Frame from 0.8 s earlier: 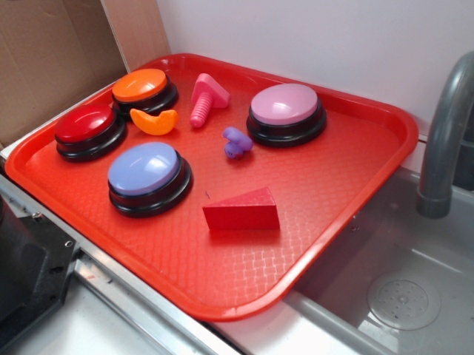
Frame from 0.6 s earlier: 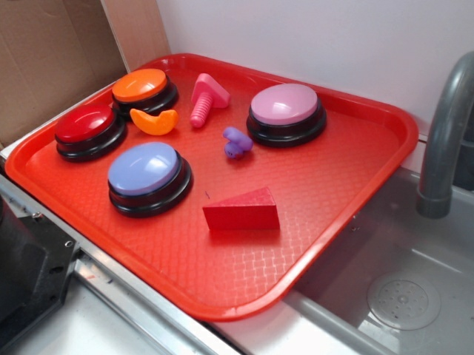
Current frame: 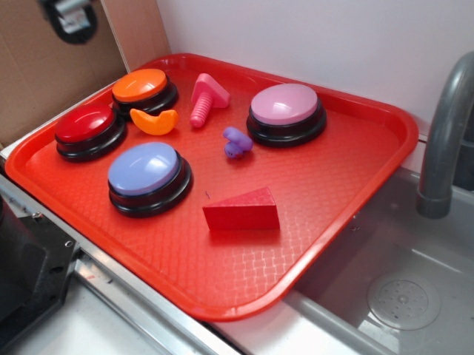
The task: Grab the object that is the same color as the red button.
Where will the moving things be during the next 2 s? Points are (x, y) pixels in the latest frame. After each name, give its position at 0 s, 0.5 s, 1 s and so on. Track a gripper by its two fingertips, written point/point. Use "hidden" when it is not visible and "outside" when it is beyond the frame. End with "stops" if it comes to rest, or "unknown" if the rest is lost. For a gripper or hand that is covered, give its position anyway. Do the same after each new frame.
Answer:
red triangular block: (244, 211) (244, 211) (244, 211) (239, 203) (232, 191)
robot's right gripper: (68, 8)/(90, 36) (175, 85)/(189, 123) (234, 169)/(244, 211) (255, 207)/(262, 242) (241, 194)/(247, 217)

